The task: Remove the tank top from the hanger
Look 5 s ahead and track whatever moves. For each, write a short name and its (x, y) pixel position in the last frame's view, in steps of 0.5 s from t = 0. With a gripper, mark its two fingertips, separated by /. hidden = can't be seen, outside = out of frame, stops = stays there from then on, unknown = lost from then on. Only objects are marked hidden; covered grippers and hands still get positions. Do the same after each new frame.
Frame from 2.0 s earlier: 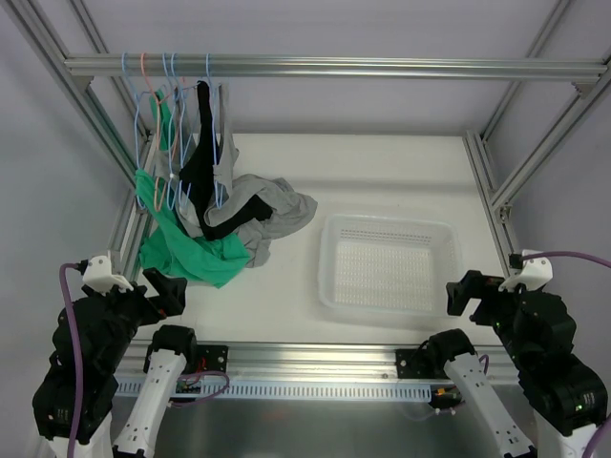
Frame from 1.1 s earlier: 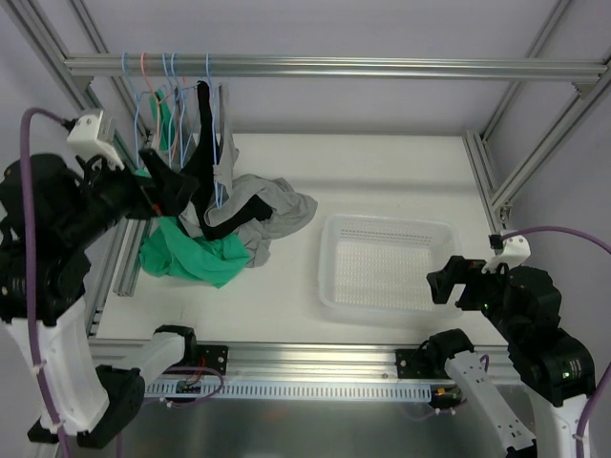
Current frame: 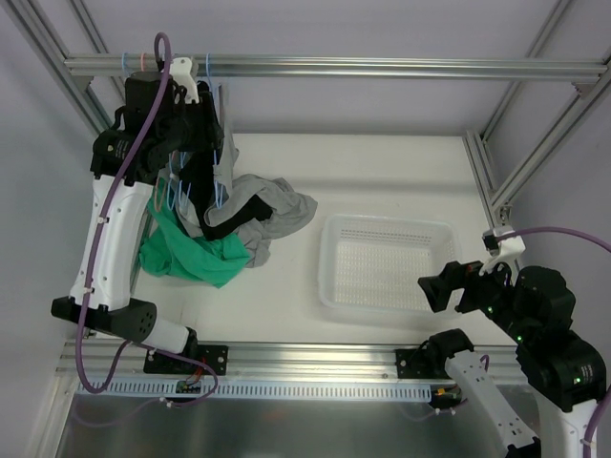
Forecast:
grey tank top: (260, 191) (260, 191) (257, 189) (260, 199) (264, 222) (263, 240) (263, 242) (266, 240) (275, 235) (288, 240) (275, 262)
light blue wire hanger: (216, 135) (217, 135) (216, 134) (230, 176) (247, 220) (253, 244) (252, 245) (253, 245) (255, 243) (255, 246) (232, 206)
robot's left gripper: (204, 132)/(222, 132) (220, 131)/(220, 131) (215, 125)/(215, 125) (227, 163)/(227, 163) (238, 248)/(238, 248) (238, 261)/(238, 261) (238, 264)/(238, 264) (238, 262)/(238, 262) (238, 259)/(238, 259) (230, 276)/(230, 276) (210, 256)/(210, 256)
robot's right gripper: (420, 278)/(456, 270) (421, 281)/(456, 271) (420, 283)/(455, 273) (401, 270)/(428, 252) (335, 239)/(356, 221) (300, 223)/(327, 203) (285, 223)/(302, 209) (296, 215)/(296, 215) (336, 192)/(336, 192) (361, 156)/(361, 156) (332, 177)/(332, 177)

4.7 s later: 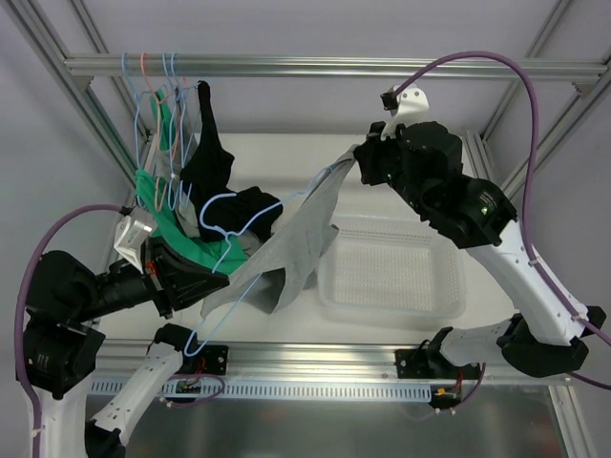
grey tank top: (291, 245) (262, 277) (270, 287) (274, 290) stops
light blue wire hanger: (254, 245) (214, 172) (198, 155) (204, 185) (220, 201) (228, 144) (242, 135) stops
robot's left gripper: (229, 276)/(229, 276) (201, 219)/(201, 219) (212, 160)/(212, 160) (206, 221)/(206, 221) (217, 210)/(217, 210) (227, 141)/(227, 141) (246, 134)/(246, 134) (237, 146)/(255, 144) (183, 203)/(217, 206) (163, 255)/(196, 262) (149, 266)/(184, 260)
robot's right gripper: (356, 149)/(356, 149) (295, 209)/(295, 209) (289, 255)/(289, 255) (271, 284)/(294, 270) (302, 282)/(330, 263) (306, 287)/(334, 267) (292, 299)/(319, 277) (278, 306)/(303, 282) (271, 308)/(292, 281) (274, 309)/(282, 298) (284, 286)/(285, 284)

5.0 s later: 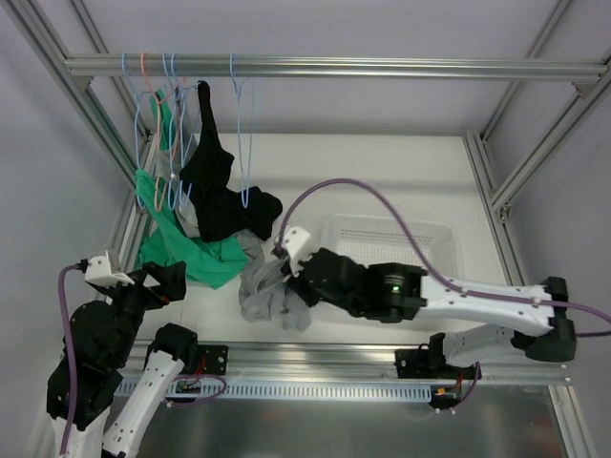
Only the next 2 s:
grey tank top: (274, 291) (357, 249) (392, 274) (397, 282) (397, 282)
robot's right gripper: (286, 280)/(288, 278) (378, 231)/(381, 230) (395, 268)/(431, 263) (473, 263)/(518, 269) (498, 278)/(546, 287)

